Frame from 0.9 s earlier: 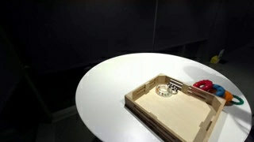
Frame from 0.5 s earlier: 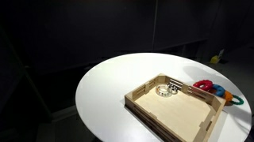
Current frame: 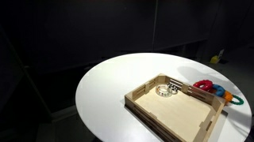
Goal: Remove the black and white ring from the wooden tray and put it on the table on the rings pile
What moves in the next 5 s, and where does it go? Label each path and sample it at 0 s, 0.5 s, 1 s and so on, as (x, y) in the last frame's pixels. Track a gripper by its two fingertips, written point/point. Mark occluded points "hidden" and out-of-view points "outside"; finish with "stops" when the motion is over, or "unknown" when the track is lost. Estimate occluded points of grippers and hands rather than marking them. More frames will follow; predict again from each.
gripper: outside (252, 36)/(249, 37) (227, 44)/(217, 46) (210, 58)/(198, 62) (203, 63)/(192, 67) (199, 65)/(188, 69) (188, 74)/(177, 79) (182, 81)/(172, 86) (179, 86)/(169, 91) (175, 91)/(168, 95) (171, 93)/(169, 94)

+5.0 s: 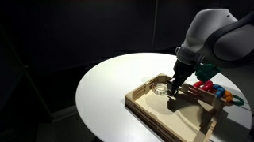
black and white ring: (173, 91) (172, 92) (172, 92) (172, 92) (172, 92) (167, 82) (174, 69) (187, 64) (205, 71) (202, 80) (202, 81)
gripper: (171, 93)/(169, 94) (175, 90)/(166, 94) (175, 90)/(166, 95) (171, 91)/(167, 93) (169, 92)/(168, 92) (164, 82)/(162, 82) (169, 69)/(167, 70) (183, 64)/(182, 64) (203, 71)/(201, 72) (218, 77)/(210, 78) (227, 72)/(216, 75)

